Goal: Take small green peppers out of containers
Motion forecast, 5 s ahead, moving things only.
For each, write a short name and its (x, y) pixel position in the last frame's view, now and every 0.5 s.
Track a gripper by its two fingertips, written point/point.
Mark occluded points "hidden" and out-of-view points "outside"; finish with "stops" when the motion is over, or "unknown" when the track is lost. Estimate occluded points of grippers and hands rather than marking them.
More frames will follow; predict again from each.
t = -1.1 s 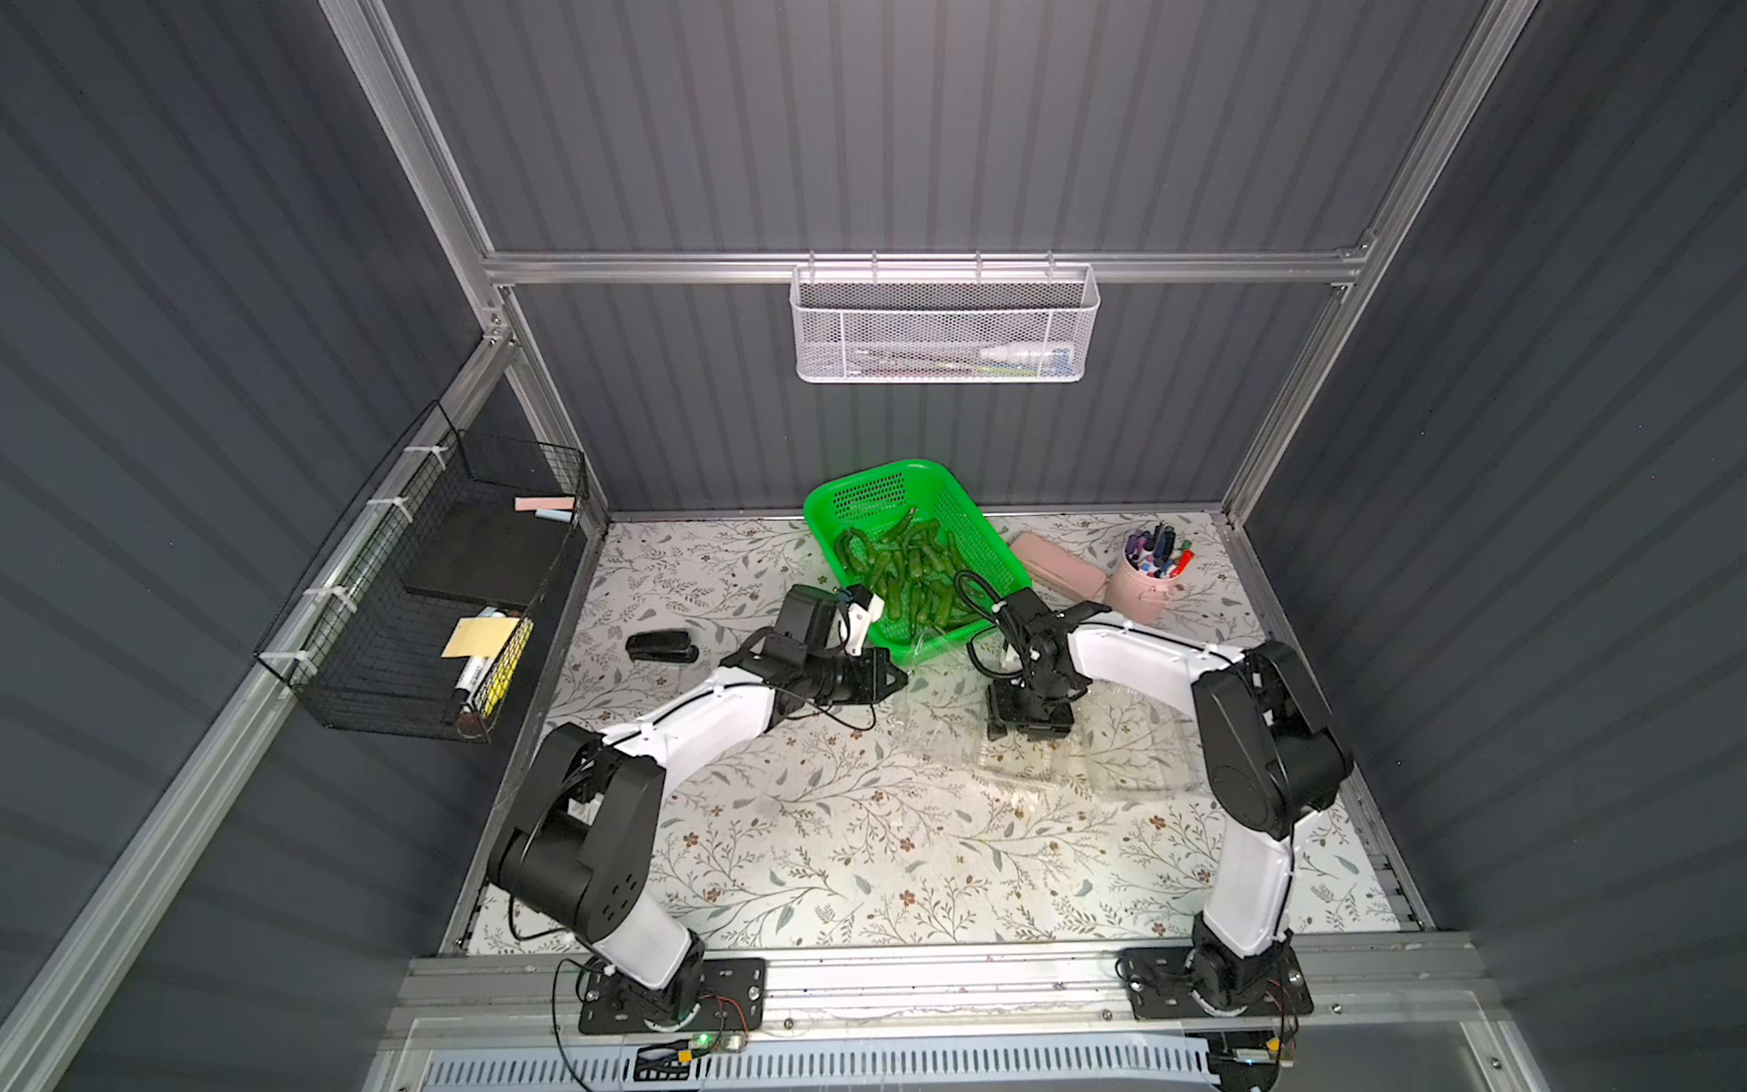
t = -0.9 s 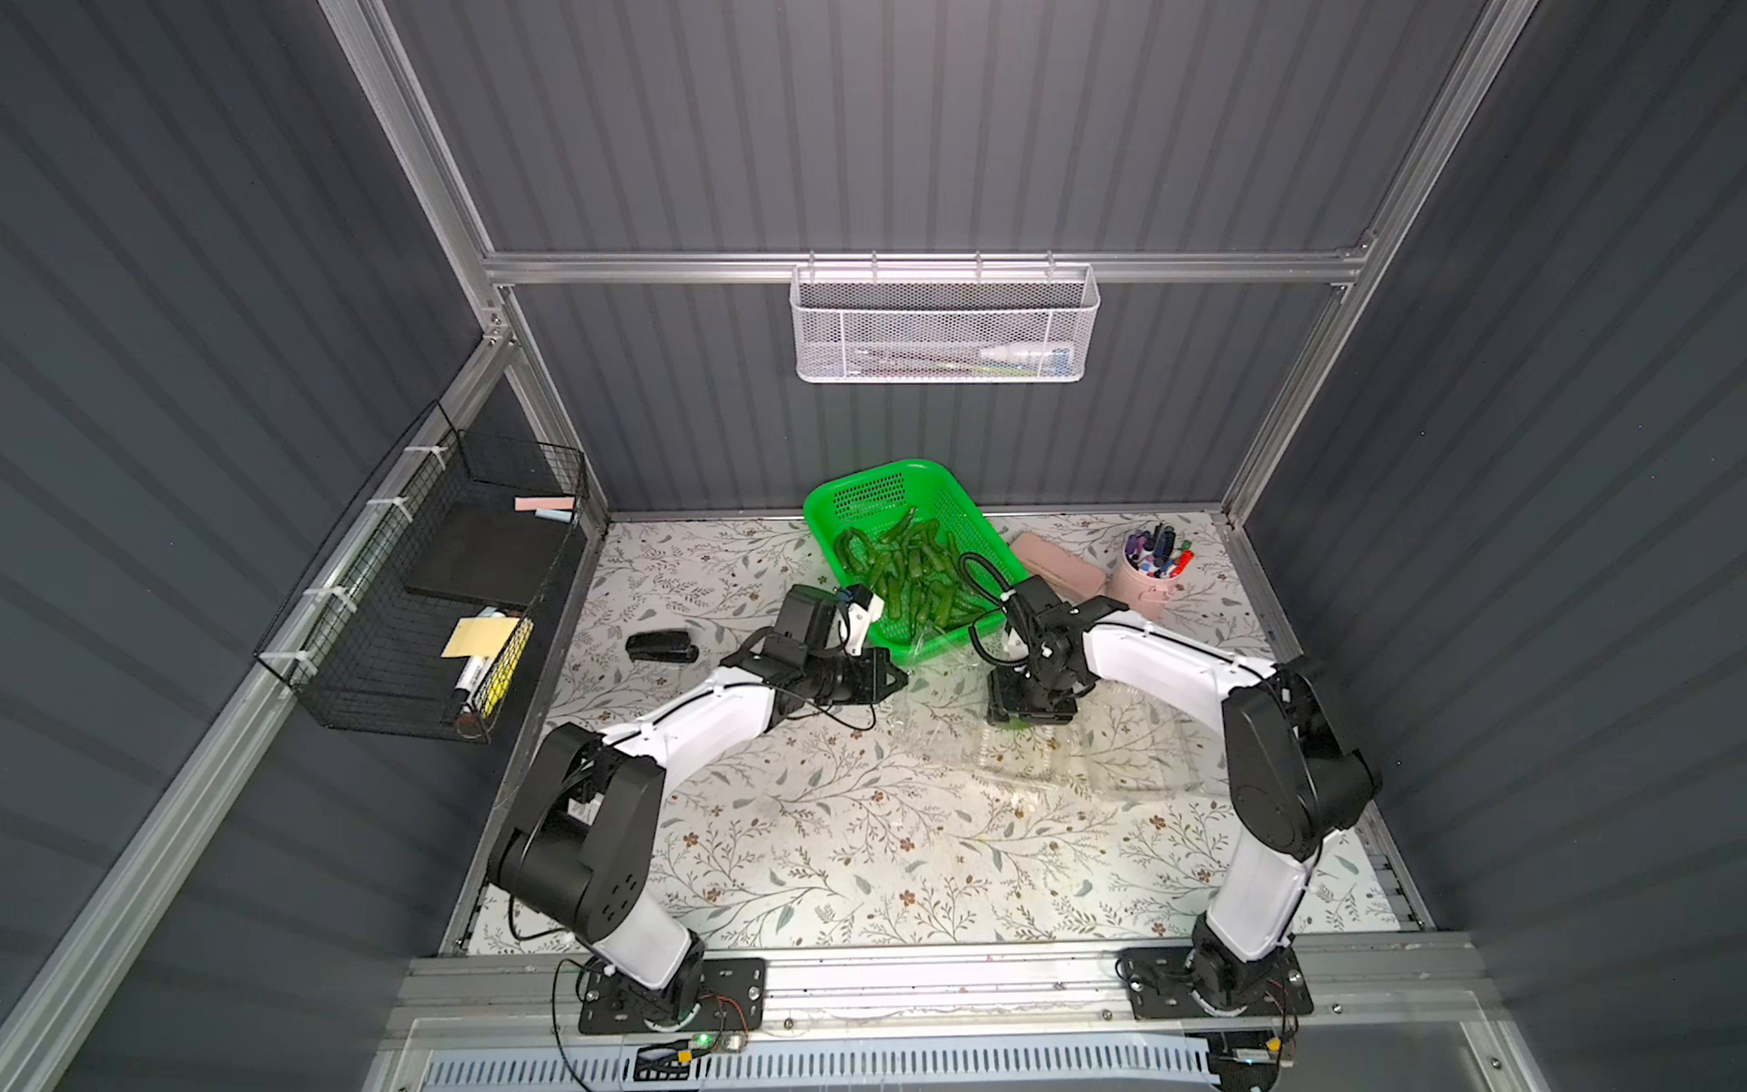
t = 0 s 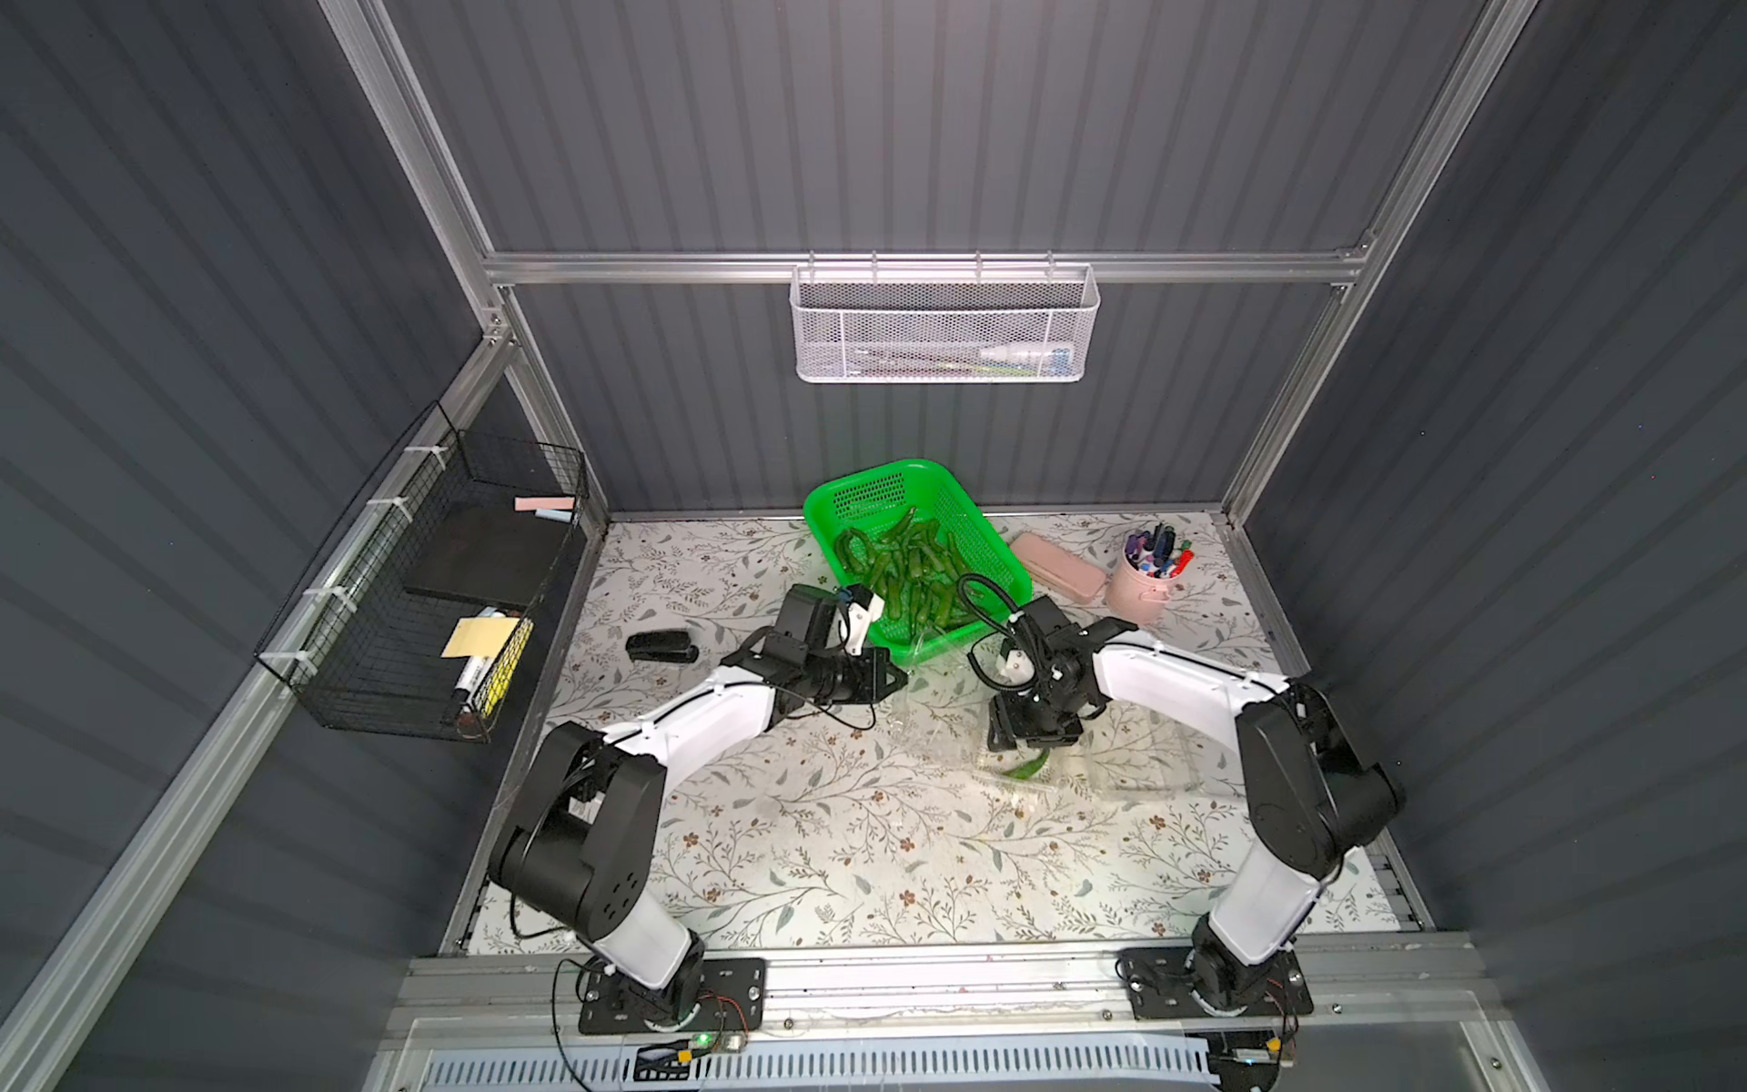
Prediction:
small green pepper: (1026, 767) (1029, 772) (1026, 760) (1007, 713) (966, 617) (941, 562) stops
robot's left gripper: (908, 681)/(909, 681) (908, 682)/(909, 682) (905, 680)/(906, 680) (904, 678)/(905, 678) (901, 676)/(902, 676) (853, 654)/(908, 648) (707, 648)/(774, 619) (691, 665)/(754, 647) (708, 616)/(773, 608) (673, 611)/(737, 599) (646, 627)/(711, 608)
robot's right gripper: (992, 745)/(1028, 743) (1009, 771)/(1048, 771) (994, 770)/(1033, 771) (1008, 752)/(1009, 752) (986, 642)/(988, 642) (955, 572)/(989, 573) (1111, 629)/(1183, 638) (1119, 661)/(1187, 664) stops

